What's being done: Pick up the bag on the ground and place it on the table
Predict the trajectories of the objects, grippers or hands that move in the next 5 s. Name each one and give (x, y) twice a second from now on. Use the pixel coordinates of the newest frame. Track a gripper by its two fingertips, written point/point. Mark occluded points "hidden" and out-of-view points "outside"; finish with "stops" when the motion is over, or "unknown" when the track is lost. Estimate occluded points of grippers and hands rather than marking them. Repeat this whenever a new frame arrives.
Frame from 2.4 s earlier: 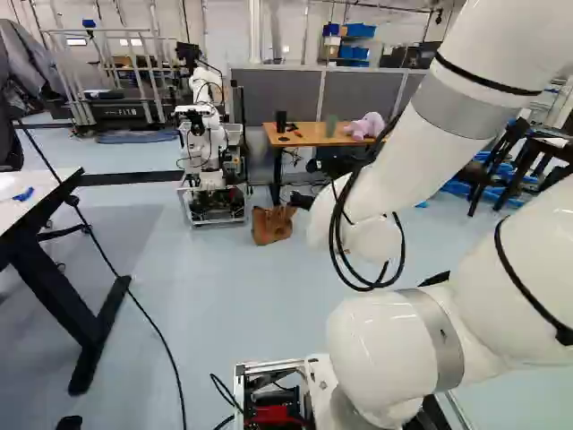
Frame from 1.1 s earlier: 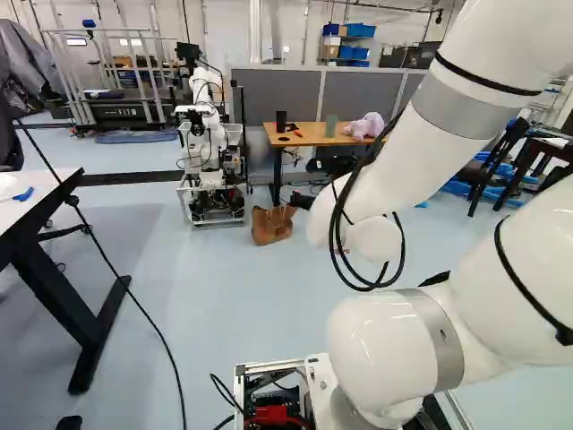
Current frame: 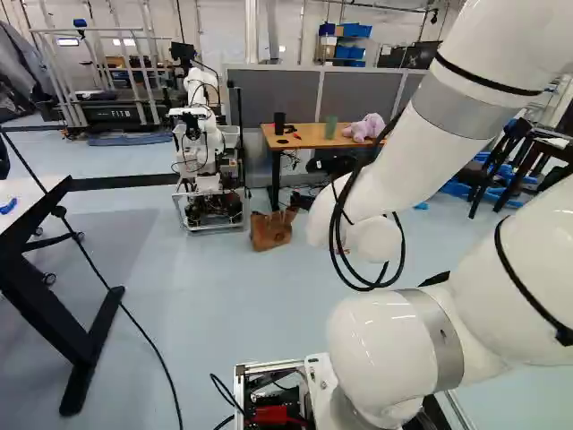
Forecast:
brown paper bag: (271, 229) (272, 233) (272, 237) (272, 244) (272, 250) (272, 257) (273, 269) (273, 280) (274, 286) stops
robot's right gripper: (296, 193)/(335, 192) (296, 193)/(335, 192) (296, 193)/(335, 192) (296, 193)/(335, 192) (296, 193)/(335, 192) (296, 193)/(335, 192) (296, 193)/(335, 192) (296, 193)/(335, 192) (296, 193)/(335, 192) (291, 199)/(329, 197) (283, 214)/(319, 211)

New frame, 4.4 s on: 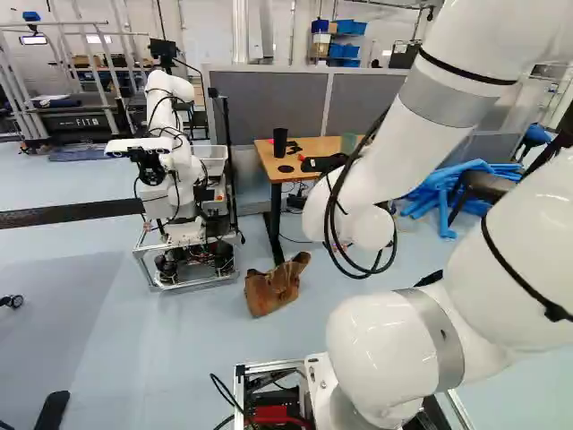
robot's right gripper: (293, 196)/(331, 194) (284, 211)/(321, 208) (279, 225)/(314, 221) (279, 237)/(314, 232) (282, 251)/(317, 246) (281, 249)/(315, 245) (279, 244)/(311, 240) (277, 242)/(307, 238) (276, 244)/(305, 240) (275, 246)/(303, 242) (273, 249)/(300, 245)

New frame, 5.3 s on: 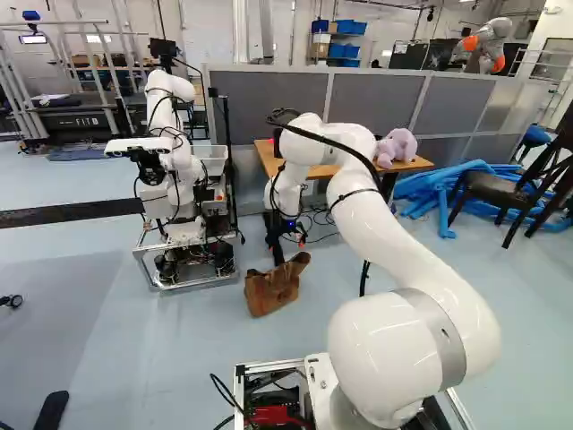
robot's right gripper: (272, 252)/(299, 249) (272, 258)/(299, 254) (272, 261)/(299, 262) (272, 263)/(298, 270) (274, 266)/(296, 277) (275, 269)/(293, 285) (276, 270)/(293, 287) (281, 278)/(286, 283) (284, 281)/(284, 281) (284, 276)/(284, 276) (284, 272)/(284, 272)

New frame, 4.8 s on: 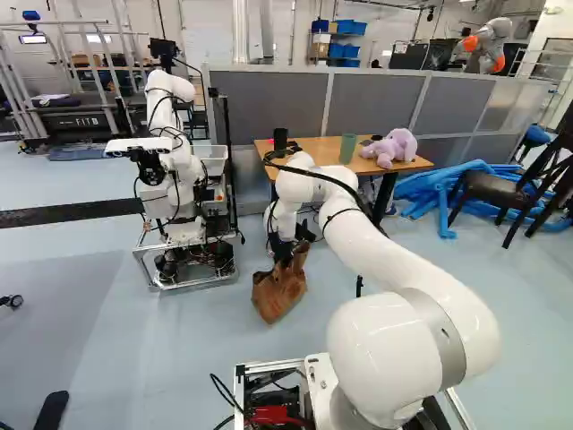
brown paper bag: (280, 287) (280, 283) (281, 281) (282, 280) (283, 280) (283, 274) (284, 268) (284, 262) (285, 257) (285, 251) (286, 246)
robot's right gripper: (284, 273)/(284, 274) (284, 269)/(284, 269) (285, 266)/(285, 266) (286, 265)/(286, 265) (288, 265)/(288, 265) (288, 259)/(288, 259) (288, 253)/(288, 253) (289, 247)/(289, 247) (289, 241)/(289, 241) (290, 234)/(290, 234) (291, 229)/(291, 229)

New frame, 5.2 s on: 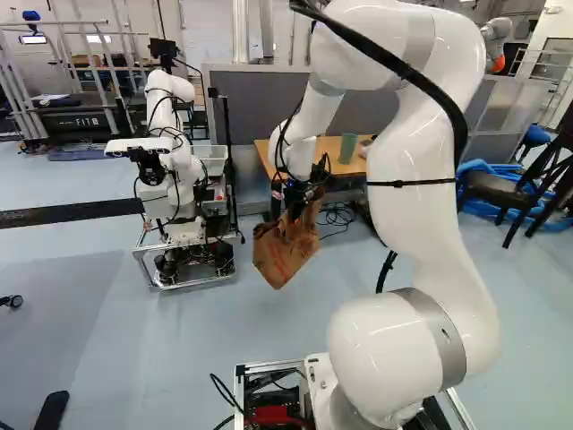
brown paper bag: (286, 244) (288, 238) (289, 232) (290, 225) (291, 218) (292, 208) (292, 196) (293, 185) (294, 176) (295, 167) (297, 158)
robot's right gripper: (292, 227)/(292, 227) (293, 222)/(293, 222) (295, 216)/(295, 216) (296, 209)/(297, 209) (298, 200)/(298, 200) (299, 191)/(299, 191) (299, 180)/(299, 180) (299, 168)/(299, 168) (300, 159)/(300, 159) (302, 151)/(303, 151) (305, 143)/(305, 143)

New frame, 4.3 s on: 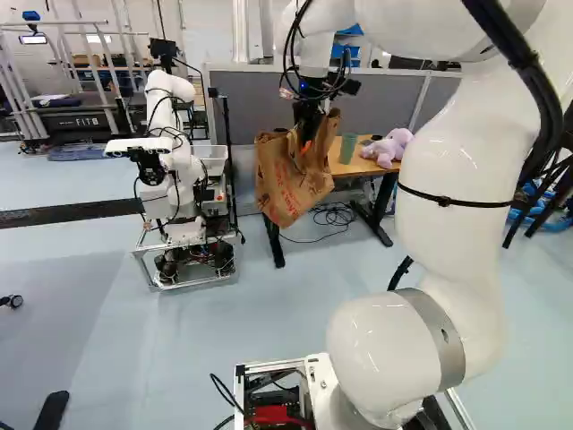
brown paper bag: (295, 170) (297, 161) (299, 152) (301, 144) stops
robot's right gripper: (302, 154)/(302, 155) (304, 146)/(304, 146) (307, 137)/(307, 137) (310, 127)/(311, 127) stops

